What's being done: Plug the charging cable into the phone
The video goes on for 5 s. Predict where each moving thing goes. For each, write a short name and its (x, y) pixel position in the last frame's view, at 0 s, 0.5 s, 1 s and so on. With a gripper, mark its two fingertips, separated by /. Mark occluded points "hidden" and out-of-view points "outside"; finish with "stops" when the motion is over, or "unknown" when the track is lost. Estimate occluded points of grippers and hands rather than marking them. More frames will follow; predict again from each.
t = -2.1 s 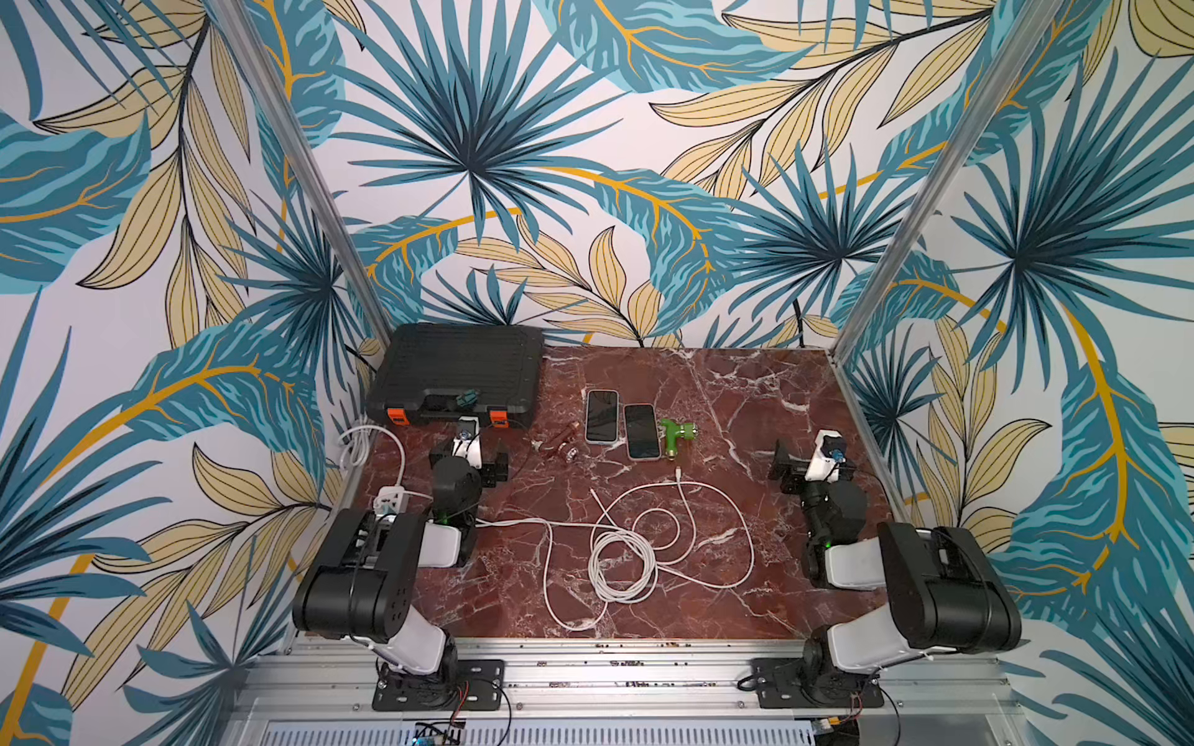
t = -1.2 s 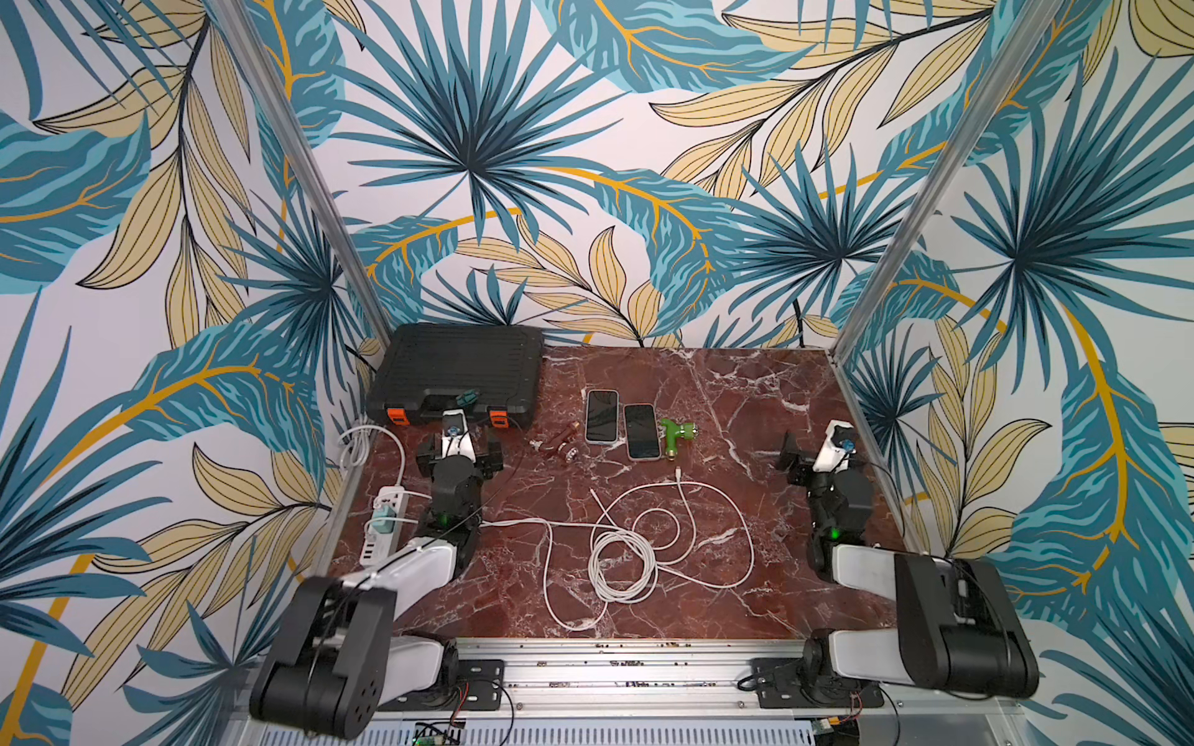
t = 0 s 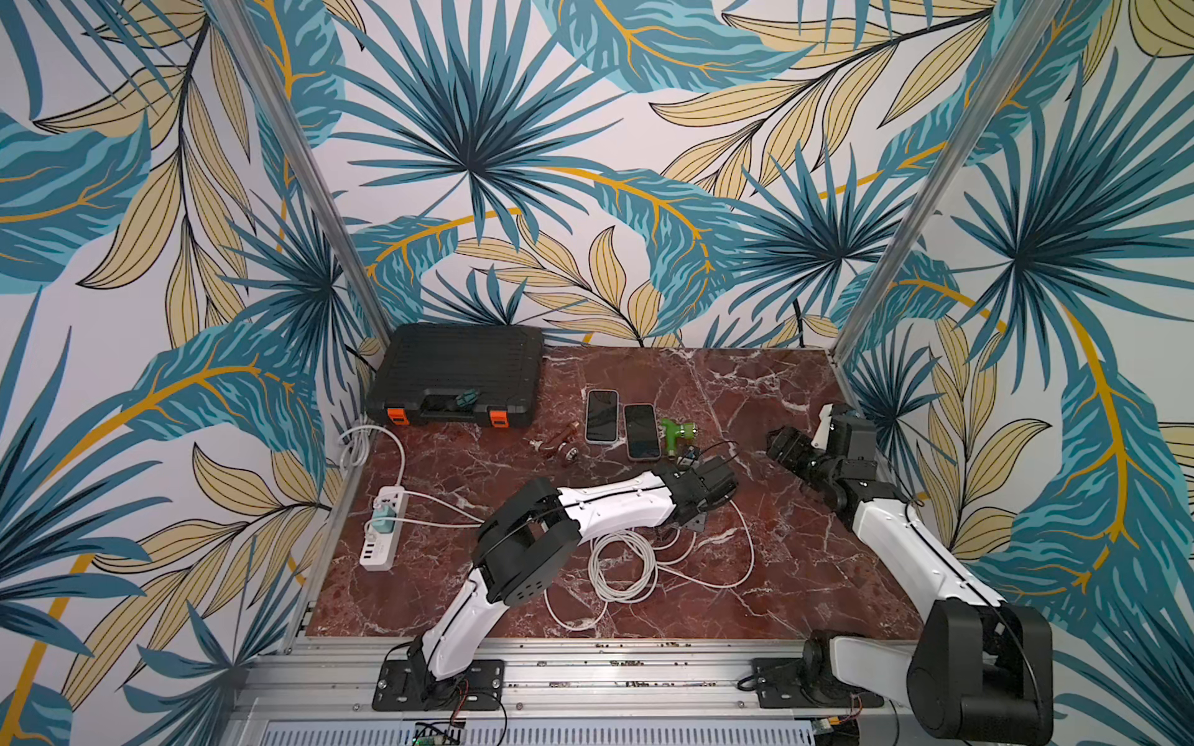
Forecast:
left gripper: (694, 464)/(718, 492) (687, 470)/(711, 500) (681, 473)/(701, 497) (677, 476)/(690, 489) (665, 466)/(673, 471) (664, 451)/(672, 455) (667, 443)/(675, 446) stops
right gripper: (774, 431)/(769, 448) (774, 435)/(769, 451) (774, 435)/(769, 453) (773, 436)/(768, 454) (761, 430)/(753, 449) (723, 424)/(715, 445) (694, 420)/(687, 440) (678, 415)/(671, 434) stops

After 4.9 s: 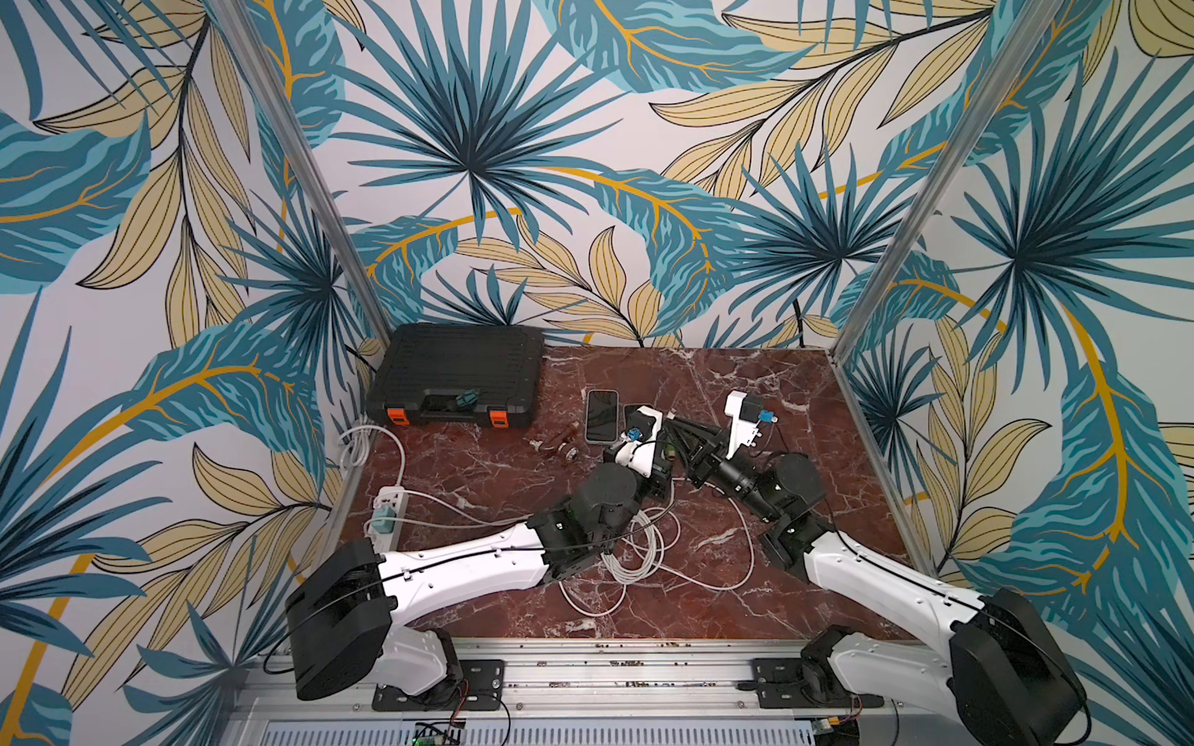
left gripper: (666, 436)/(674, 440) (666, 436)/(674, 440) (666, 436)/(674, 440) (666, 436)/(674, 440) (663, 439)/(677, 446) (645, 445)/(685, 463) (627, 432)/(668, 436) stops
right gripper: (674, 416)/(668, 429) (672, 418)/(668, 425) (672, 418)/(668, 425) (672, 420)/(668, 425) (675, 419)/(671, 424) (691, 421)/(687, 427) (701, 454)/(697, 461) stops

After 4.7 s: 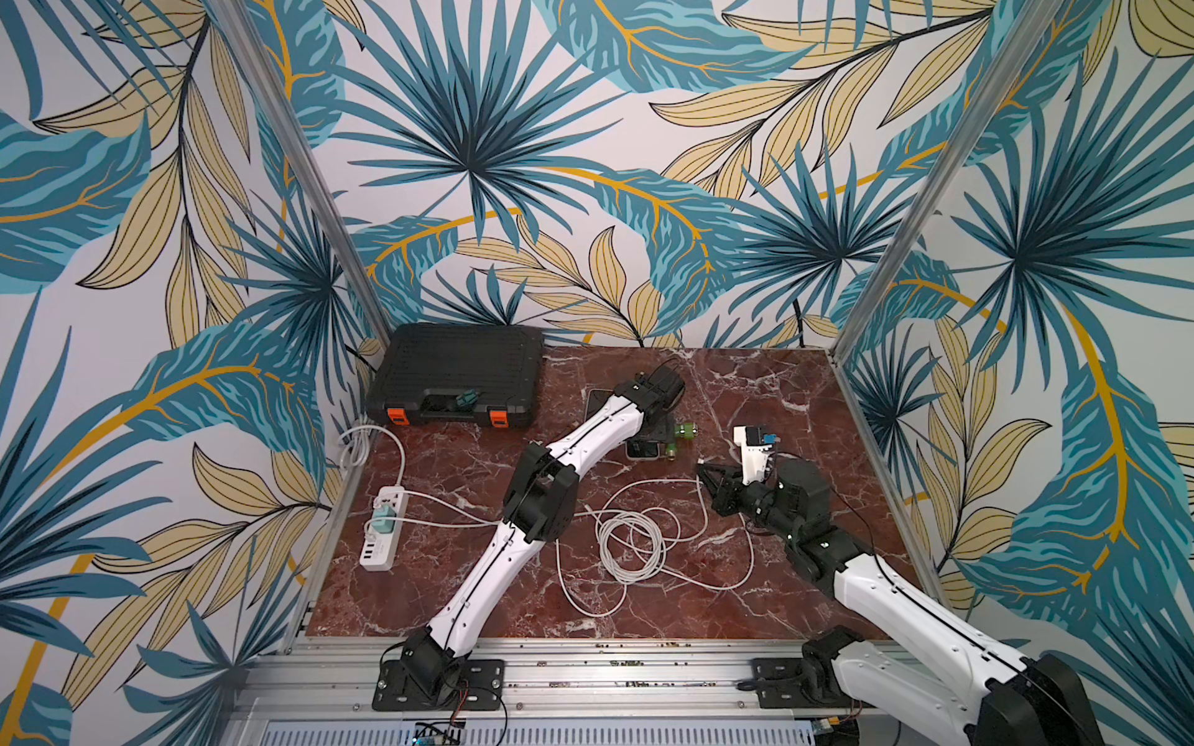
black smartphone: (642, 431) (643, 431) (644, 432) (645, 433) (640, 440) (636, 444) (636, 444) (650, 401) (663, 370) (665, 379) (662, 391)
left gripper: (627, 435)/(672, 442) (627, 433)/(670, 441) (627, 432)/(668, 440) (627, 431)/(666, 438) (623, 434)/(661, 441) (621, 436)/(659, 442) (621, 436)/(659, 442) (633, 404)/(671, 409) (643, 383)/(683, 386) (644, 391)/(686, 394) (642, 400)/(685, 402)
right gripper: (700, 463)/(696, 470) (700, 463)/(696, 471) (701, 464)/(697, 471) (701, 464)/(698, 472) (701, 464)/(698, 472) (701, 464)/(698, 472) (701, 464)/(698, 472) (700, 464)/(697, 472) (690, 466)/(687, 473) (672, 463)/(671, 470) (665, 452)/(663, 458)

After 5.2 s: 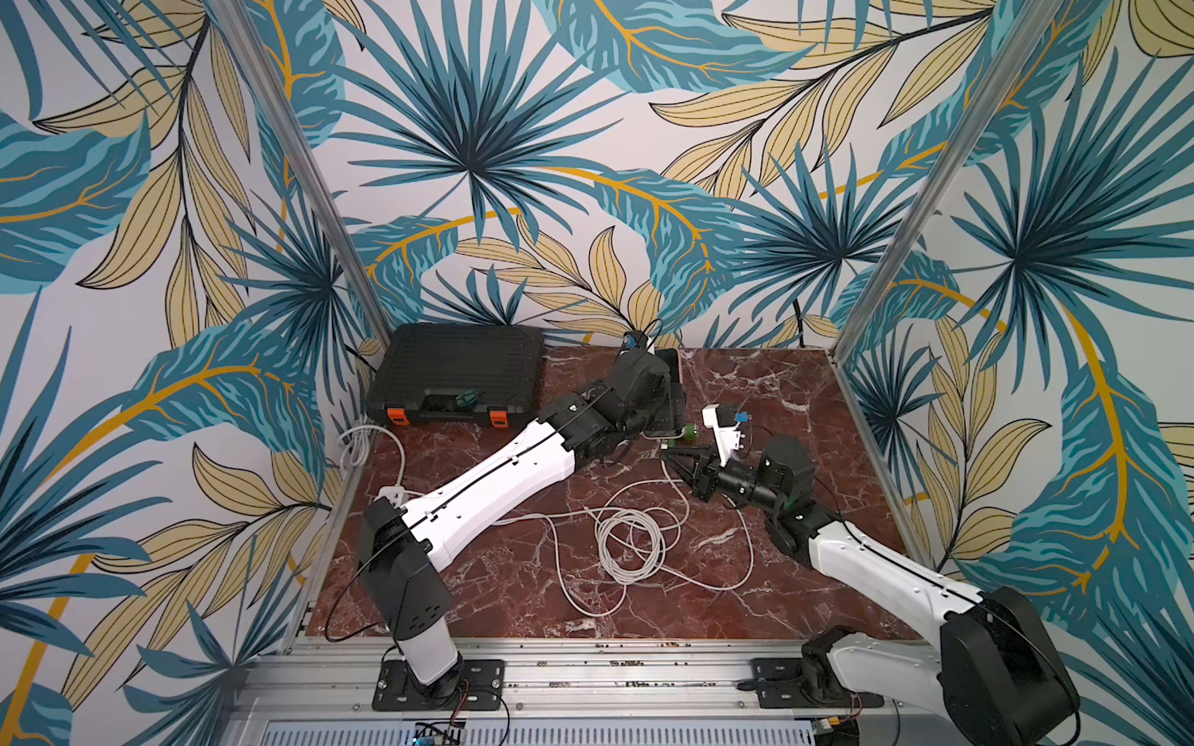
black smartphone: (662, 392) (660, 397) (660, 403) (660, 409) (659, 416) (657, 421) (657, 427) (662, 433) (645, 449) (706, 490) (720, 504)
white charging cable: (629, 541) (629, 541) (629, 541) (629, 542) (629, 543) (629, 543) (629, 543) (629, 543) (629, 543) (619, 558) (615, 564)
left gripper: (642, 401)/(685, 403) (640, 407)/(681, 408) (640, 412)/(681, 414) (639, 419)/(681, 421) (638, 425)/(681, 427) (636, 431)/(679, 433) (636, 436)/(679, 438) (642, 442)/(685, 444) (627, 448)/(666, 459) (697, 479)/(714, 505) (714, 491)/(724, 522)
right gripper: (662, 449)/(660, 455) (660, 453)/(659, 459) (660, 457)/(659, 463) (660, 463)/(659, 469) (660, 470)/(659, 476) (659, 474)/(657, 479) (659, 477)/(657, 483) (655, 479)/(653, 487) (696, 463)/(687, 474) (750, 464)/(738, 481) (758, 466)/(744, 485)

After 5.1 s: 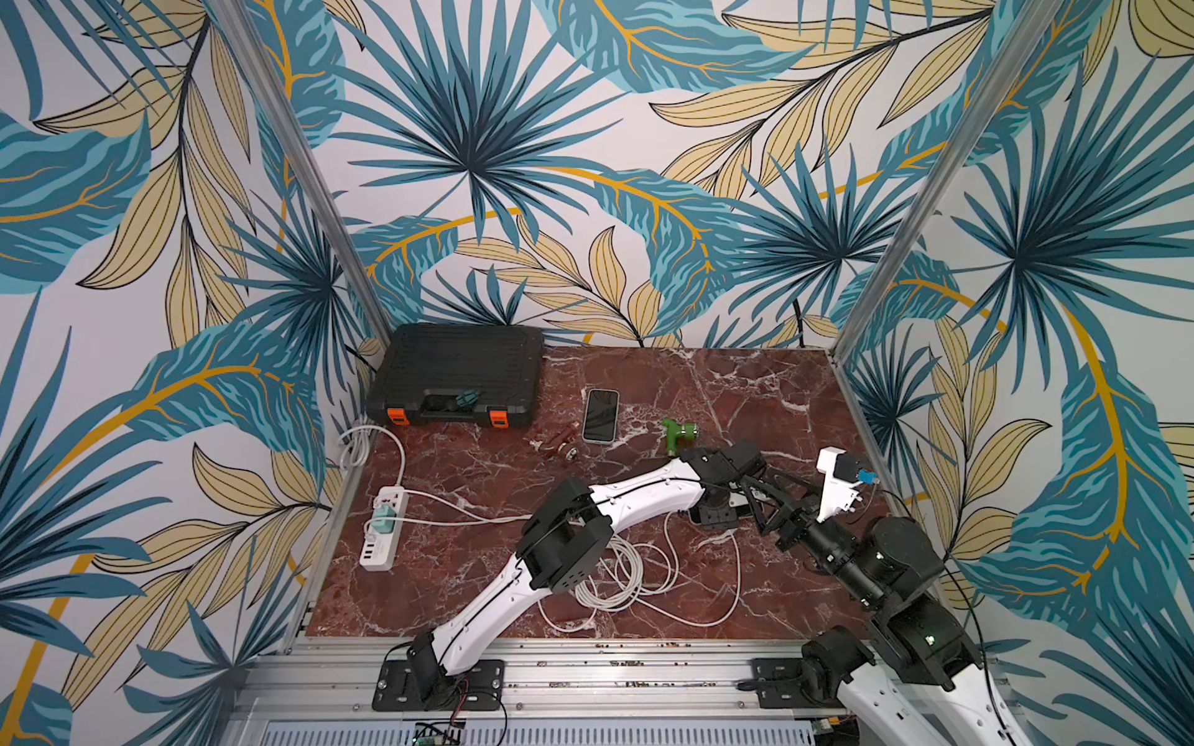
left gripper: (714, 492)/(724, 524) (714, 490)/(726, 530) (685, 467)/(713, 497) (585, 455)/(619, 462) (564, 521)/(598, 524) (579, 541)/(613, 544) (578, 536)/(613, 539) (573, 520)/(606, 524) (578, 520)/(599, 522) (586, 515)/(595, 517) (601, 449)/(611, 451)
right gripper: (757, 466)/(743, 485) (757, 466)/(743, 485) (759, 467)/(733, 500) (725, 463)/(703, 490) (685, 474)/(669, 483) stops

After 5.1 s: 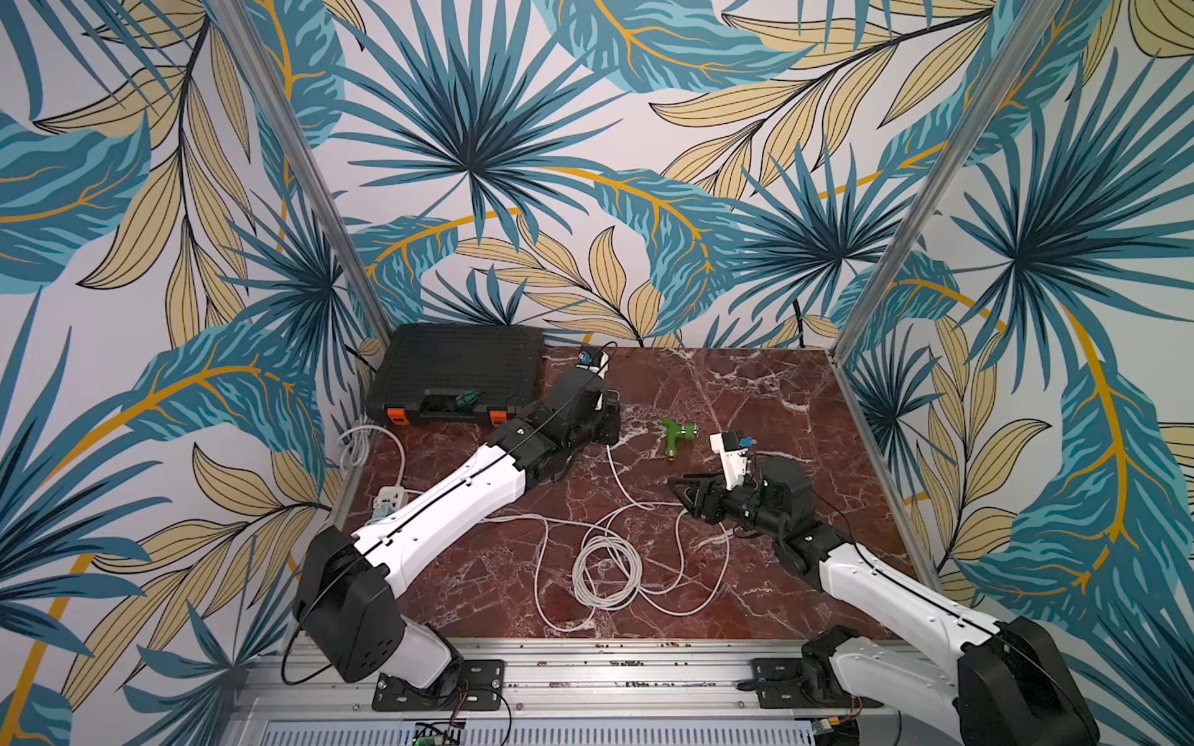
left gripper: (604, 436)/(614, 438) (631, 429)/(636, 433) (640, 438)/(642, 444) (648, 440)/(648, 446) stops
right gripper: (679, 476)/(668, 485) (662, 461)/(657, 483) (653, 449)/(651, 470) (645, 448)/(644, 466) (645, 451)/(643, 466) stops

